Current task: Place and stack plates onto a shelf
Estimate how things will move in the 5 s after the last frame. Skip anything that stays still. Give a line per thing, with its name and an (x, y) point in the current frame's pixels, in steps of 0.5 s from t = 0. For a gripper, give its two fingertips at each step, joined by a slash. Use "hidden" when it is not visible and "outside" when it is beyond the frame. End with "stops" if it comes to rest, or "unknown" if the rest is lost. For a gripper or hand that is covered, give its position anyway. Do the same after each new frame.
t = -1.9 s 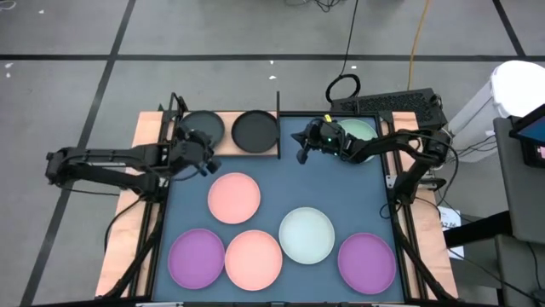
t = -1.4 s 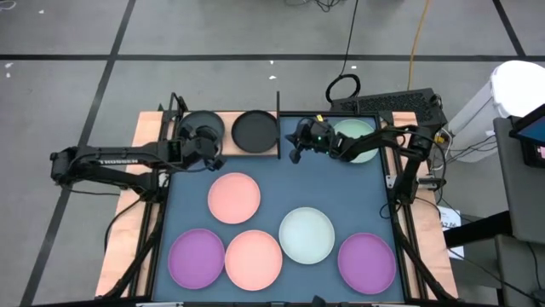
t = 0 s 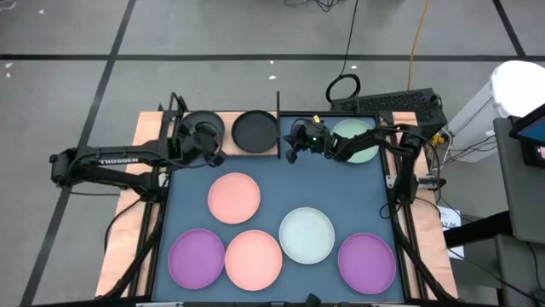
robot's left gripper: (214, 132)/(218, 136) (214, 130)/(219, 134) (212, 128)/(217, 132) (209, 127)/(214, 130) (214, 125)/(219, 128) (217, 128)/(217, 128) (217, 131)/(218, 131) (223, 132)/(223, 132) stops
robot's right gripper: (283, 137)/(283, 137) (281, 137)/(281, 137) (278, 135)/(278, 135) (287, 136)/(287, 136) (301, 136)/(301, 136) (308, 139)/(308, 139) (308, 140)/(308, 140) (308, 140)/(308, 140) (308, 140)/(308, 140) (309, 141)/(309, 141) (310, 145)/(310, 145)

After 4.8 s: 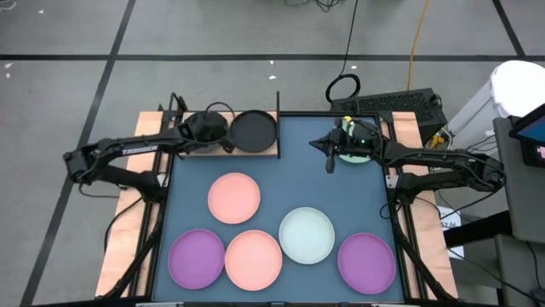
green plate: (354, 141) (354, 141) (354, 141) (354, 141) (354, 141) (354, 141) (354, 141) (354, 141) (354, 141) (343, 141) (322, 169)
robot's left gripper: (227, 128)/(227, 128) (229, 151)/(229, 151) (239, 192)/(239, 192) (243, 198)/(243, 198) (245, 201)/(245, 201) (247, 200)/(247, 200) stops
robot's right gripper: (309, 142)/(309, 142) (307, 157)/(307, 157) (308, 189)/(308, 189) (318, 190)/(318, 190) (331, 161)/(331, 161) (330, 165)/(334, 161) (336, 157)/(341, 153) (333, 156)/(337, 152) (334, 157)/(337, 153) (331, 160)/(331, 159) (315, 175)/(315, 175)

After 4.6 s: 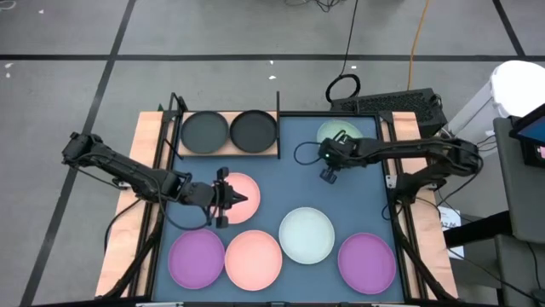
green plate: (341, 142) (318, 175) (295, 209) (280, 230) (277, 232) (274, 233) (272, 230) (271, 228) (265, 222) (256, 211) (248, 197)
robot's left gripper: (248, 199)/(248, 199) (248, 197)/(248, 197) (248, 209)/(245, 221) (245, 224)/(241, 235) (248, 237)/(242, 247) (249, 243)/(247, 246) (249, 245)/(248, 247) (248, 246)/(247, 247) (241, 240)/(241, 241) (235, 237)/(235, 238) (232, 223)/(231, 224)
robot's right gripper: (328, 160)/(329, 160) (314, 182)/(314, 182) (311, 232)/(311, 232) (303, 254)/(303, 254) (300, 253)/(300, 253) (301, 252)/(301, 252) (295, 245)/(293, 242) (295, 244)/(291, 237) (300, 229)/(296, 221) (302, 217)/(300, 209) (304, 212)/(303, 204)

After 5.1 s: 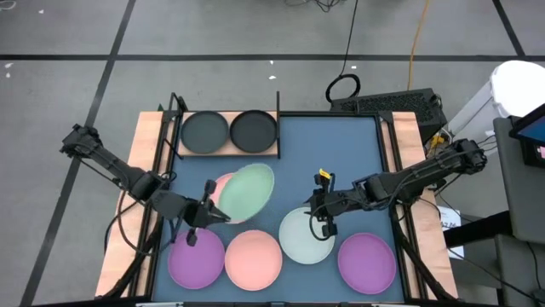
green plate: (246, 193) (235, 156) (229, 128) (220, 116) (214, 110) (205, 111) (204, 118) (204, 122) (204, 126) stops
robot's left gripper: (231, 219)/(230, 220) (231, 186)/(231, 188) (233, 158)/(233, 159) (231, 143)/(231, 144) (225, 133)/(226, 134) (218, 129)/(219, 130) (219, 135)/(220, 136) (217, 139)/(218, 140) (218, 143)/(219, 144) stops

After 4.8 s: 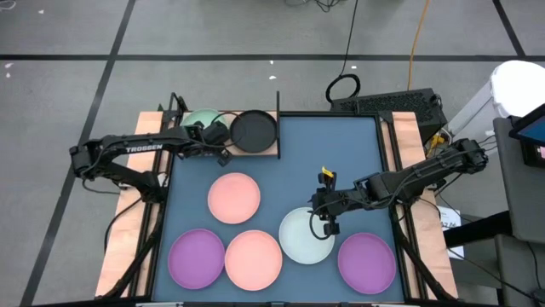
pale blue plate: (307, 235) (307, 235) (307, 235) (307, 235) (307, 235) (307, 233) (306, 229) (288, 212) (256, 176) (244, 147) (246, 131)
robot's left gripper: (219, 141)/(222, 144) (224, 144)/(227, 148) (241, 171)/(243, 176) (242, 178)/(243, 183) (241, 181)/(242, 186) (240, 186)/(241, 191) (241, 185)/(242, 190) (244, 183)/(245, 189) (227, 177)/(228, 183) (221, 179)/(222, 185) (222, 179)/(222, 185)
robot's right gripper: (308, 211)/(308, 203) (310, 211)/(309, 203) (313, 237)/(312, 229) (322, 260)/(321, 253) (319, 267)/(317, 261) (317, 262)/(315, 256) (315, 255)/(315, 255) (294, 239)/(294, 239) (263, 204)/(263, 204) (247, 176)/(247, 176) (248, 153)/(248, 153)

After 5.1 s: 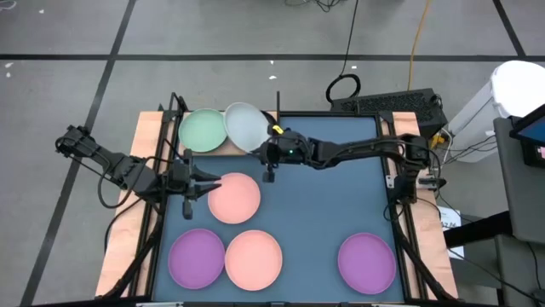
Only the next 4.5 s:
robot's left gripper: (222, 179)/(222, 185) (223, 180)/(223, 186) (225, 181)/(225, 187) (225, 181)/(225, 187) (225, 180)/(225, 187) (225, 180)/(225, 187) (225, 180)/(225, 187) (224, 179)/(225, 185) (225, 146)/(227, 149) (233, 123)/(233, 123)
robot's right gripper: (249, 153)/(249, 152) (251, 152)/(251, 152) (252, 149)/(252, 149) (252, 149)/(252, 149) (253, 148)/(253, 148) (253, 148)/(253, 146) (252, 148)/(253, 146) (251, 158)/(252, 155) (268, 186)/(268, 183) (294, 188)/(294, 185)

